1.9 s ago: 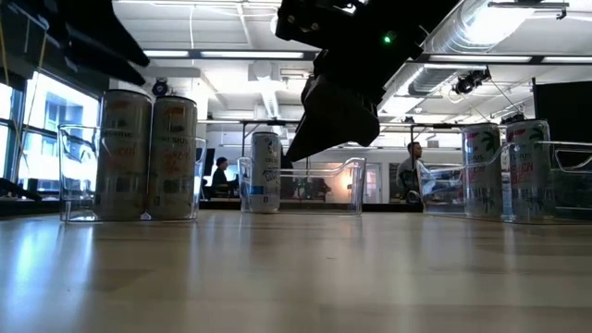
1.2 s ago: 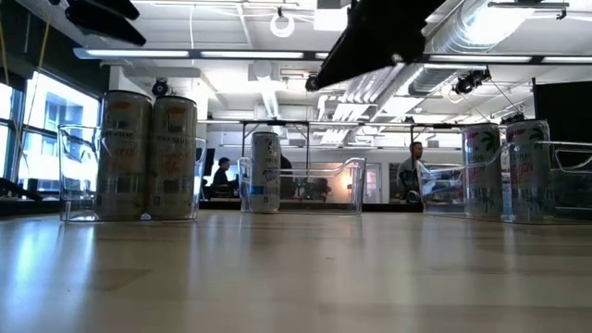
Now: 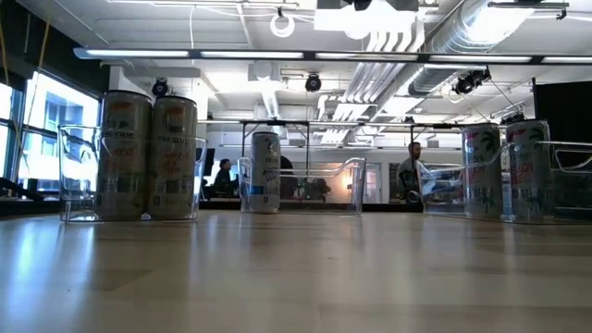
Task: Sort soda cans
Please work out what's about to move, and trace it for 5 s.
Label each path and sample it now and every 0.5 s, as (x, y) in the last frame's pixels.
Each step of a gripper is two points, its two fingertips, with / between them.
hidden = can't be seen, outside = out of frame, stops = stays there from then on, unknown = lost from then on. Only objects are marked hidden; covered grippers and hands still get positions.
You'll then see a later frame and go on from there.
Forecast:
white Celsius Peach Vibe can: hidden hidden hidden hidden hidden hidden hidden hidden (195, 148) (207, 150) (209, 149)
robot's left gripper: outside outside outside outside outside outside outside (116, 93)/(132, 85) (182, 112)/(200, 103) (190, 115)/(210, 106) (199, 113)/(217, 101)
robot's right gripper: outside outside outside/(278, 10) outside/(274, 7) (277, 7)/(267, 21) (277, 7)/(267, 22) (277, 6)/(267, 21) (279, 20)/(267, 36) (257, 134)/(252, 139) (223, 143)/(225, 149) (220, 158)/(226, 160)

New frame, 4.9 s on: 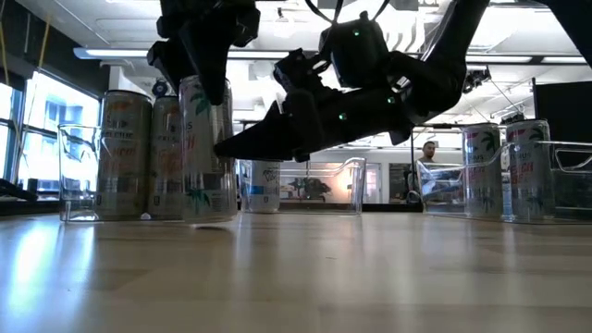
white Celsius Peach Vibe can: (208, 149) (217, 148) (217, 145) (221, 148) (225, 149) (232, 148) (233, 148) (229, 147) (225, 146) (221, 145) (219, 146)
robot's left gripper: (199, 113)/(217, 102) (202, 110)/(219, 98) (203, 109)/(219, 97) (211, 111)/(230, 93) (214, 111)/(232, 93) (230, 86)/(248, 67) (199, 4)/outside (159, 31)/(168, 9) (167, 73)/(179, 75) (175, 74)/(189, 76) (176, 73)/(191, 74)
robot's right gripper: (219, 156)/(225, 159) (235, 174)/(239, 174) (258, 179)/(260, 175) (259, 181)/(262, 177) (263, 185)/(266, 179) (276, 188)/(279, 179) (295, 138)/(296, 134) (276, 40)/(268, 65) (215, 54)/(222, 77) (219, 52)/(221, 80) (216, 57)/(223, 79)

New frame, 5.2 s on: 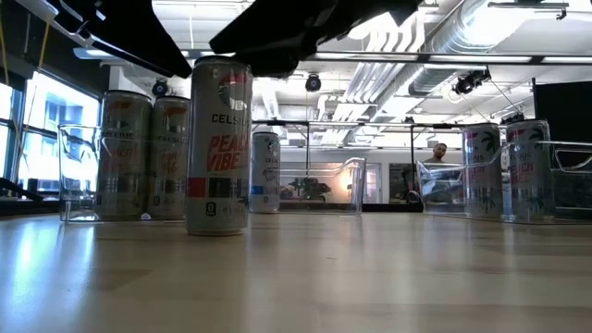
white Celsius Peach Vibe can: (218, 146) (234, 141) (350, 101) (466, 62) (515, 101) (549, 148) (553, 164) (550, 162) (549, 162) (551, 164) (555, 165)
robot's right gripper: (214, 51)/(218, 77) (205, 74)/(210, 91) outside/(330, 6) (446, 15)/(458, 22) (482, 63)/(495, 64) (514, 112)/(528, 108) (520, 129)/(535, 124) (512, 122)/(529, 121) (513, 121)/(528, 120) (520, 125)/(532, 123) (522, 122)/(537, 119)

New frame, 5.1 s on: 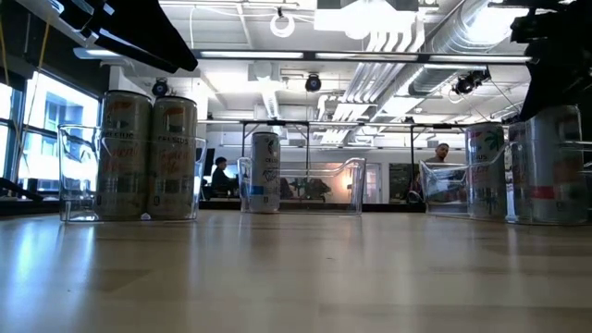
robot's left gripper: (180, 68)/(197, 67) (182, 69)/(198, 70) (179, 15)/(188, 2) outside outside outside outside outside outside outside outside
robot's right gripper: (523, 117)/(540, 114) (473, 76)/(488, 84) (371, 41)/(380, 55) (329, 105)/(345, 105) (319, 96)/(332, 92) (308, 101)/(320, 99) (304, 93)/(316, 95) (304, 92)/(315, 95) (303, 92)/(314, 95) (303, 92)/(314, 95) (325, 88)/(331, 90)

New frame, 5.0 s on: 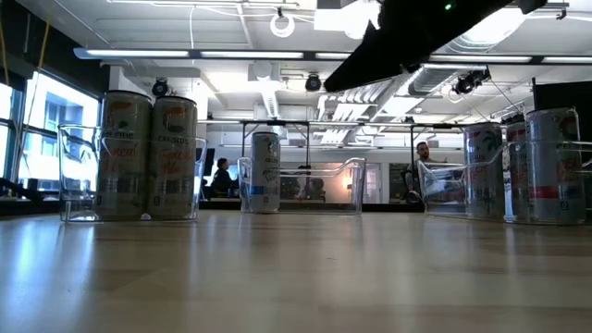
white and blue Celsius Arctic Vibe can: hidden (188, 144) (213, 129) (220, 126) (221, 126) (307, 144) (326, 152) (328, 157) (323, 152) (313, 139) (304, 126)
robot's left gripper: outside (162, 113)/(170, 88) (201, 98)/(216, 77) (208, 97)/(223, 75) (205, 96)/(216, 70) (189, 48)/(193, 27) (199, 12)/outside (197, 12)/outside (197, 11)/outside (196, 12)/outside (188, 6)/outside
robot's right gripper: (325, 88)/(331, 90) (380, 97)/(377, 101) (275, 86)/(285, 99) (207, 107)/(222, 123) (185, 110)/(200, 120) (290, 119)/(297, 129) (296, 134)/(305, 145) (297, 109)/(308, 123) (319, 103)/(332, 111) (304, 93)/(316, 95) (297, 78)/(311, 81)

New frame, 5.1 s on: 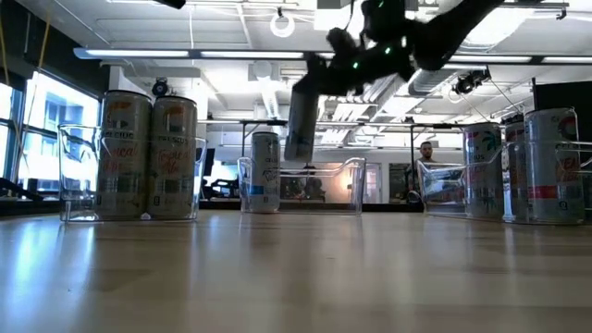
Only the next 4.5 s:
white and blue Celsius Arctic Vibe can: (302, 124) (296, 170) (299, 175) stops
robot's left gripper: (188, 4)/outside (187, 4)/outside (187, 4)/outside outside (187, 5)/outside (211, 31)/(216, 36) (222, 45)/(226, 56) (215, 42)/(216, 49) stops
robot's right gripper: (295, 91)/(309, 94) (286, 144)/(299, 145) (283, 145)/(300, 146) (294, 88)/(311, 88) (354, 6)/(348, 26) outside outside outside outside outside

